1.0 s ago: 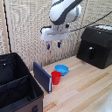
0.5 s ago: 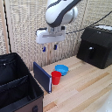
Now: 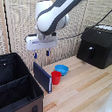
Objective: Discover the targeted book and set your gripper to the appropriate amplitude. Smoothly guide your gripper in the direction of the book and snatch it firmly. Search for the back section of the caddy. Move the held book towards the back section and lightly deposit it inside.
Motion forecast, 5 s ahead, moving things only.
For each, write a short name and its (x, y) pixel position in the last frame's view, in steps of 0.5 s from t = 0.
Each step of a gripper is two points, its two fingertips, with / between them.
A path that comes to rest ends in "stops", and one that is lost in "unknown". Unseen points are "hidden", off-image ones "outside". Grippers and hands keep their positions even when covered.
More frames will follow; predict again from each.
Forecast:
dark blue book: (42, 77) (42, 77) (42, 77) (42, 77) (42, 74) (43, 67) (43, 60) (44, 52) (43, 45) (38, 38) (31, 28)
gripper: (47, 55)/(37, 57) (45, 63)/(34, 65) (45, 69)/(35, 72) (45, 73)/(35, 76) (43, 74)/(38, 75) (41, 67)/(38, 67) (44, 55)/(41, 55) (47, 46)/(44, 46) (47, 40)/(44, 39) (42, 34)/(40, 33) (35, 23)/(32, 22)

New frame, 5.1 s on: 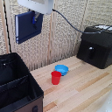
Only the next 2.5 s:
dark blue book: (29, 26) (19, 34) (10, 42) (9, 54) (7, 65) (6, 72)
gripper: (33, 22)/(30, 21) (23, 25)/(20, 24) (11, 38)/(8, 36) outside (6, 64)/(4, 63) (9, 58)/(5, 58)

